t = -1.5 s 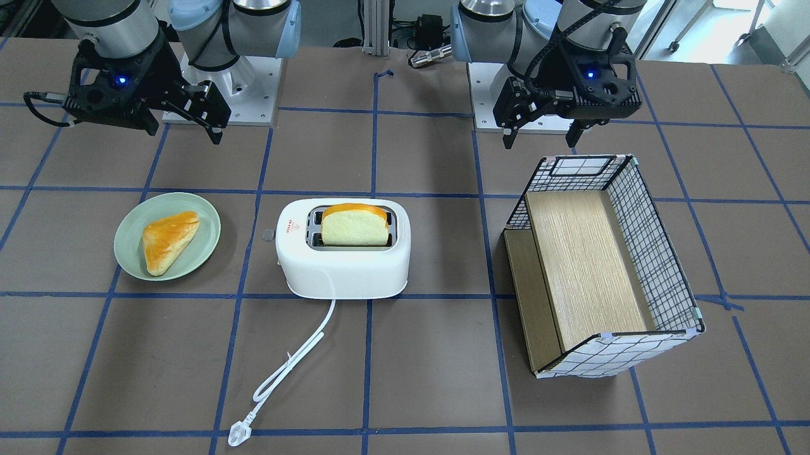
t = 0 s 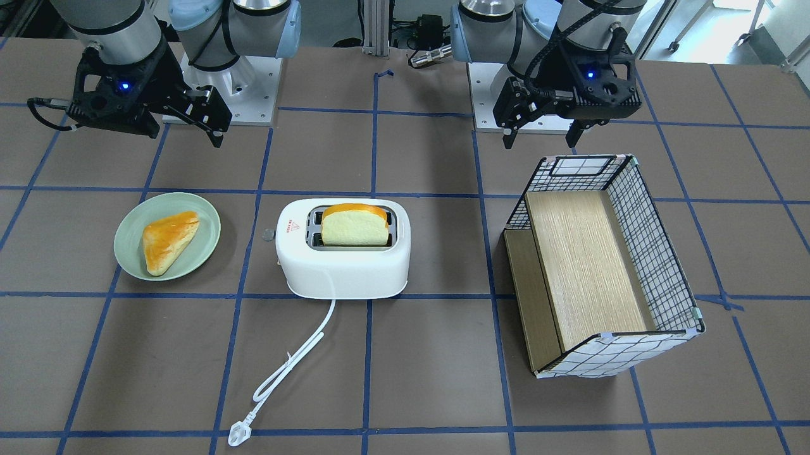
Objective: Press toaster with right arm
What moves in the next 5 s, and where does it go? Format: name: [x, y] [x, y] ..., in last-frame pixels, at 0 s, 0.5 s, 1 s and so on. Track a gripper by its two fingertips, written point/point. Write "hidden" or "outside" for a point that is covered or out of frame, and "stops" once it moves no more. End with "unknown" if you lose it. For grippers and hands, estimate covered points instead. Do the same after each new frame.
robot's right gripper: [217, 143]/[159, 134] [216, 146]/[158, 138] [215, 149]/[160, 141] [205, 153]/[188, 151] [211, 165]/[210, 165] [218, 185]/[218, 185] [237, 211]/[236, 211] [252, 220]/[252, 220] [259, 224]/[259, 224] [269, 225]/[269, 225] [273, 228]/[272, 228]

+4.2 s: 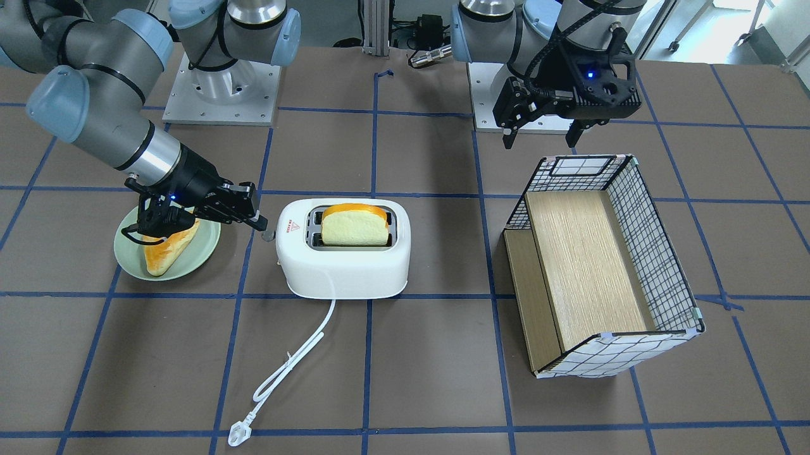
robot's right gripper: [263, 226]/[263, 226] [271, 226]/[271, 226] [273, 231]/[273, 231] [273, 235]/[273, 235] [273, 235]/[273, 235] [274, 236]/[274, 236] [265, 236]/[264, 237] [243, 219]/[208, 222] [207, 176]/[156, 175] [196, 142]/[141, 136] [220, 130]/[165, 122]

